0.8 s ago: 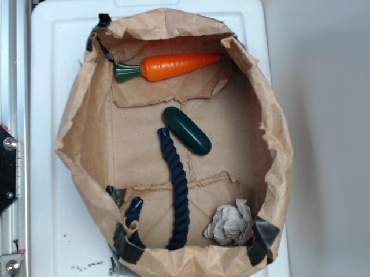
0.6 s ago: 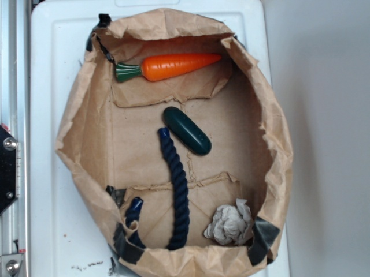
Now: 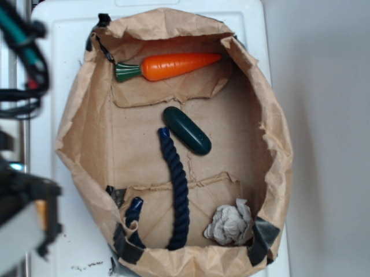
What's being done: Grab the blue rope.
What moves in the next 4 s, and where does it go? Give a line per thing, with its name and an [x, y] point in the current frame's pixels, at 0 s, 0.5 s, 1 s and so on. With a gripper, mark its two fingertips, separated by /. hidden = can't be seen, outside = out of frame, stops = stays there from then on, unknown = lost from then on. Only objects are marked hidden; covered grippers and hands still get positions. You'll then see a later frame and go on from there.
dark blue rope: [170, 203] [170, 203] [170, 203] [170, 203] [170, 203] [170, 203] [166, 204] [181, 192] [196, 164]
black robot gripper: outside outside [191, 137]/[160, 189] [186, 159]/[155, 206] [188, 185]/[158, 227] [188, 200]/[158, 238] [177, 208]/[160, 230] [188, 184]/[177, 199] [201, 144]/[187, 161]

